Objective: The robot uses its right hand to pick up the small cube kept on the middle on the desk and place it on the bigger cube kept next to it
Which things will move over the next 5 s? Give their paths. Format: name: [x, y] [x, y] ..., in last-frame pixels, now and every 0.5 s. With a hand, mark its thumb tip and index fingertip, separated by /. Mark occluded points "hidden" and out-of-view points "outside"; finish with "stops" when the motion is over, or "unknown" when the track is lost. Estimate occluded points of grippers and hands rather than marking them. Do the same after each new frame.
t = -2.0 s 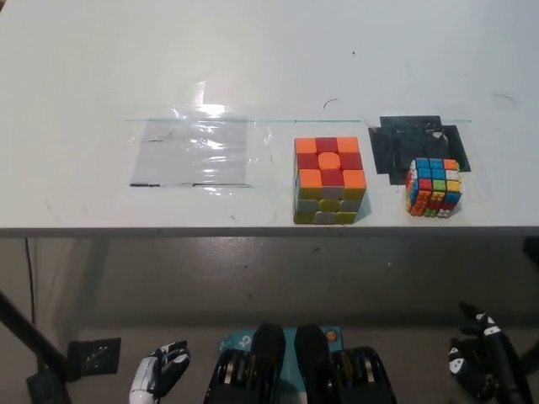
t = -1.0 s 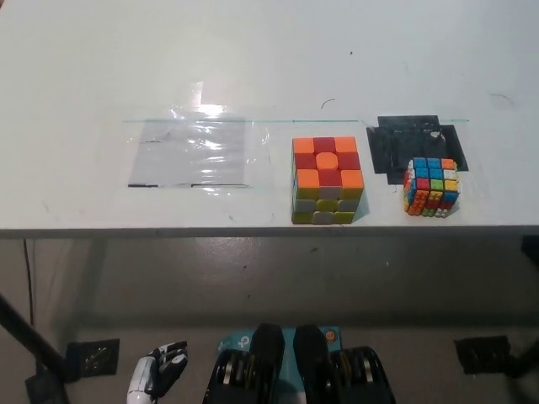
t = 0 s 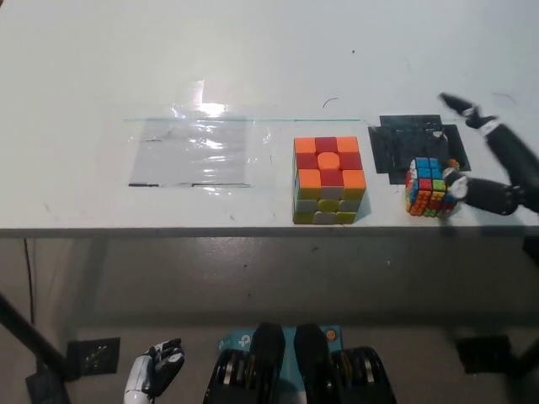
small multicolored puzzle cube: [434, 188] [434, 188] [434, 188] [434, 188] [435, 188] [433, 187] [431, 185] [435, 185] [433, 183] [425, 178] [418, 151]
left robot hand: [181, 353]/[179, 341] [180, 343]/[182, 339] [179, 331]/[179, 336] [179, 323]/[177, 330] [177, 311]/[178, 326] [173, 296]/[178, 313] [170, 279]/[177, 297] [168, 268]/[172, 291] [167, 266]/[177, 285] [170, 270]/[177, 286] [172, 274]/[175, 289]
right robot hand: [443, 160]/[440, 95] [407, 188]/[398, 122] [410, 193]/[395, 131] [413, 194]/[399, 135] [414, 191]/[406, 145] [409, 185]/[409, 156] [405, 182]/[408, 163] [409, 182]/[404, 167] [407, 181]/[409, 163] [398, 177]/[401, 159] [392, 149]/[390, 132]

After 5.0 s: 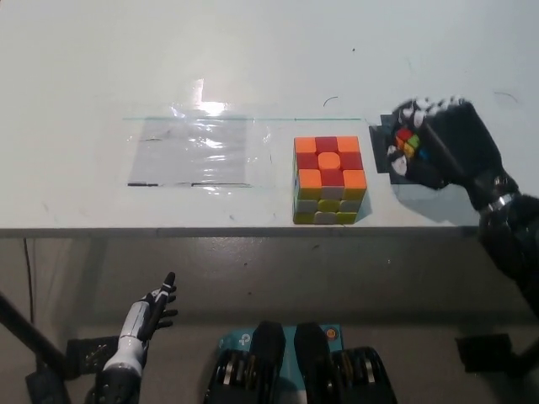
small multicolored puzzle cube: [418, 151] [378, 112] [337, 119] [346, 137] [345, 149] [344, 151] [339, 143] [337, 139] [339, 134] [341, 125] [341, 123]
left robot hand: [172, 274]/[175, 289] [173, 281]/[178, 296] [173, 284]/[179, 300] [171, 282]/[182, 302] [173, 279]/[182, 297] [175, 279]/[181, 296] [177, 278]/[184, 298] [178, 281]/[188, 303] [180, 285]/[188, 306] [182, 292]/[188, 311] [182, 302]/[188, 321]
right robot hand: [392, 149]/[390, 132] [351, 111]/[348, 92] [307, 119]/[303, 100] [317, 124]/[312, 111] [318, 133]/[312, 122] [318, 136]/[323, 127] [308, 138]/[297, 100] [297, 151]/[285, 96] [296, 165]/[282, 102] [287, 189]/[270, 103] [284, 208]/[270, 105]

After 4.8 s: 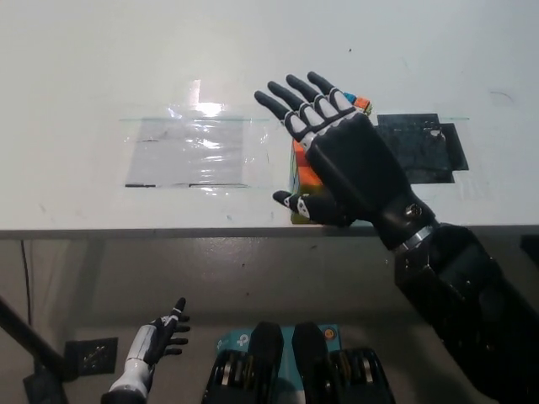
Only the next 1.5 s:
right robot hand: [275, 195]/[257, 94] [298, 228]/[291, 120] [392, 301]/[395, 237] [471, 313]/[480, 268]

